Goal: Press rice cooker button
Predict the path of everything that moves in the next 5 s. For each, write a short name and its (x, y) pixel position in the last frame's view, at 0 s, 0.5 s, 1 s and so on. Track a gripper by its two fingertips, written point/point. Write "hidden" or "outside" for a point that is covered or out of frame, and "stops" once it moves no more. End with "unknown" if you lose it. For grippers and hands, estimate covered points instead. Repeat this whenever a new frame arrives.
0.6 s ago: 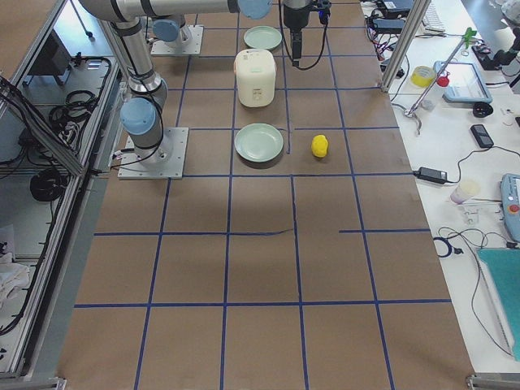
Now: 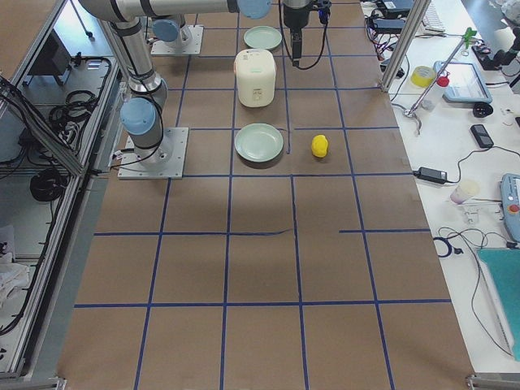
cream rice cooker: (255, 78) (255, 78) (255, 78) (255, 78) (255, 78) (255, 78) (255, 78) (255, 78) (255, 77) (255, 70) (255, 64)
robot gripper: (295, 66)/(297, 66) (294, 66)/(296, 66) (293, 65)/(295, 65) (284, 64)/(286, 64) (266, 63)/(269, 63) (259, 64)/(261, 64) (259, 67)/(261, 67) (259, 69)/(262, 69) (269, 65)/(271, 65) (282, 66)/(285, 66) (295, 67)/(297, 67)

